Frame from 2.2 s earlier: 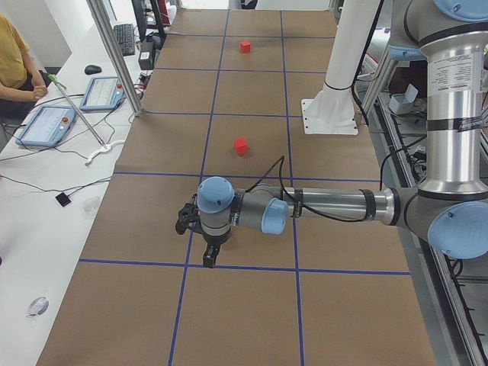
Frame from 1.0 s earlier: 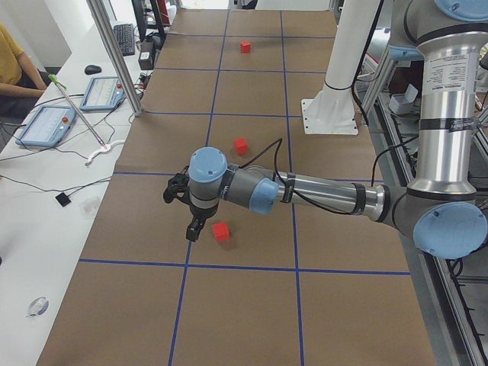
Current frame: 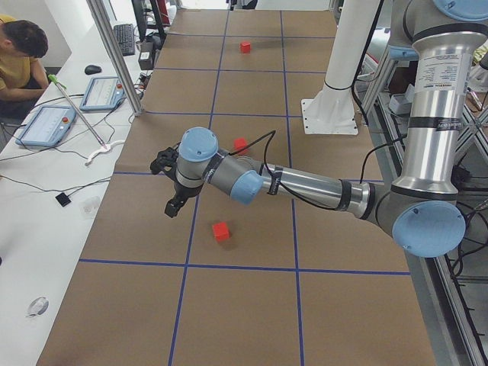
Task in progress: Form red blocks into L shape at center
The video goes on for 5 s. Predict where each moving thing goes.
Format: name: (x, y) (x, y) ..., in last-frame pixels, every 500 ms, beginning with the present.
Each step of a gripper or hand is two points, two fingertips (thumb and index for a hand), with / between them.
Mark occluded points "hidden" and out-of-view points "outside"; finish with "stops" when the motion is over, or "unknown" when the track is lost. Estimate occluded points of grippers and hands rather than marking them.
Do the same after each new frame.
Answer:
red block: (245, 47) (245, 47) (245, 47) (245, 47) (245, 47) (245, 47) (245, 47) (243, 50) (237, 61) (231, 71) (242, 90)
robot's right gripper: (231, 13)/(227, 6) (239, 33)/(233, 27) (246, 40)/(241, 35) (248, 44)/(244, 39) (247, 47)/(243, 41) (247, 49)/(242, 42) (246, 49)/(242, 43) (245, 50)/(242, 46) (234, 53)/(232, 50) (230, 73)/(230, 69) (241, 94)/(242, 89)

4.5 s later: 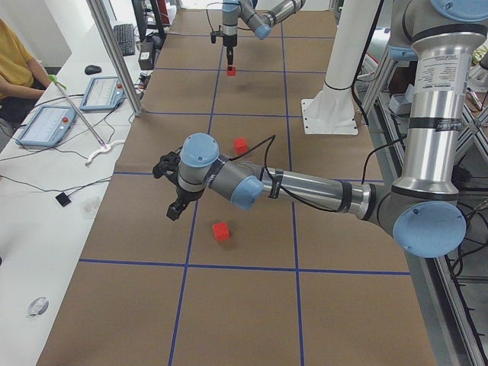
red block: (231, 71) (242, 90) (247, 100) (251, 110) stops
robot's left gripper: (176, 216)/(194, 197) (176, 217)/(194, 198) (176, 218)/(194, 199) (176, 219)/(194, 199) (175, 219)/(193, 199) (175, 219)/(192, 199) (174, 219)/(192, 199) (174, 219)/(192, 199) (174, 209)/(192, 190) (190, 169)/(203, 152) (210, 149)/(219, 132)
robot's right gripper: (230, 72)/(230, 68) (241, 94)/(241, 88) (248, 109)/(249, 103) (250, 113)/(251, 107) (251, 114)/(252, 107) (251, 114)/(252, 107) (251, 114)/(252, 107) (251, 114)/(252, 105) (241, 101)/(242, 92) (223, 69)/(224, 61) (215, 46)/(215, 39)

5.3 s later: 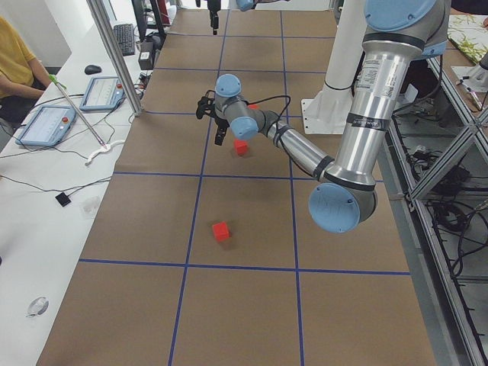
red block: (241, 146) (241, 146) (241, 146) (241, 146) (241, 146) (241, 146) (241, 146) (241, 146) (241, 146) (240, 146) (236, 133)
human hand on the left: outside outside outside outside (9, 108)/(8, 115) (9, 106)/(8, 113) (14, 91)/(12, 96) (26, 57)/(23, 58) (38, 23)/(33, 19) (24, 19)/(18, 16) (14, 23)/(8, 21)
robot's left gripper: (219, 144)/(226, 127) (223, 142)/(228, 125) (227, 140)/(229, 124) (237, 138)/(238, 124) (248, 144)/(246, 130) (246, 147)/(244, 134) (244, 149)/(243, 136) (241, 149)/(240, 137) (240, 150)/(239, 140) (241, 151)/(239, 142) (239, 145)/(238, 137)
robot's right gripper: (215, 36)/(213, 29) (219, 28)/(216, 21) (226, 27)/(223, 20) stops

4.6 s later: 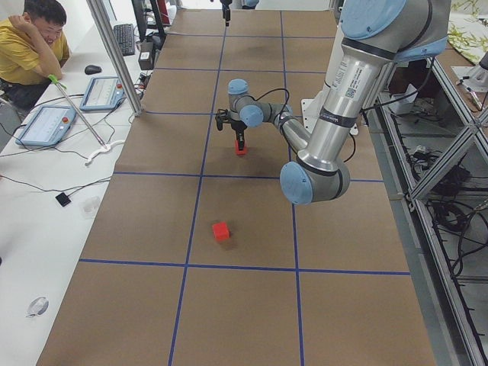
red block: (240, 146) (234, 129) (229, 110) (234, 103) (237, 105) (238, 108) (239, 110) stops
human hand on the left: (20, 19)/(13, 17) (12, 25)/(6, 22) (5, 31)/(0, 27) (7, 31)/(1, 27) (7, 30)/(1, 26) (8, 29)/(1, 25) (10, 27)/(2, 25) (13, 27)/(5, 25) (15, 28)/(8, 26) (18, 28)/(11, 27) (19, 30)/(11, 30)
robot's left gripper: (241, 151)/(240, 142) (237, 141)/(237, 133) (229, 114)/(229, 107) (233, 105)/(234, 98) (236, 107)/(238, 100) (237, 111)/(238, 105) (238, 112)/(239, 106) stops

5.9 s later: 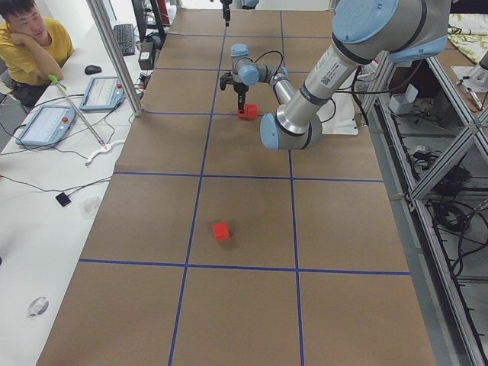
robot's left gripper: (242, 114)/(243, 107) (242, 114)/(243, 108) (242, 115)/(243, 109) (242, 116)/(244, 105) (244, 104)/(246, 93) (235, 127)/(242, 115) (217, 174)/(229, 159) (207, 206)/(227, 193) (205, 227)/(226, 215) (206, 237)/(225, 224) (210, 234)/(229, 221)

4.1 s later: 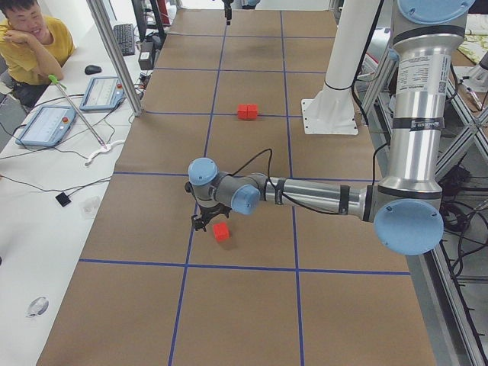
red block: (221, 231) (221, 231) (221, 231) (221, 231) (221, 232) (220, 215) (218, 193) (216, 170) (222, 147) (228, 124) (236, 118)
robot's left gripper: (205, 229)/(226, 217) (206, 237)/(225, 224) (210, 234)/(229, 221) (209, 233)/(229, 223) (211, 237)/(231, 229) (217, 238)/(230, 233) (217, 220)/(229, 214) (210, 174)/(222, 169) (206, 142)/(217, 139) (223, 128)/(234, 127) (232, 121)/(242, 121)

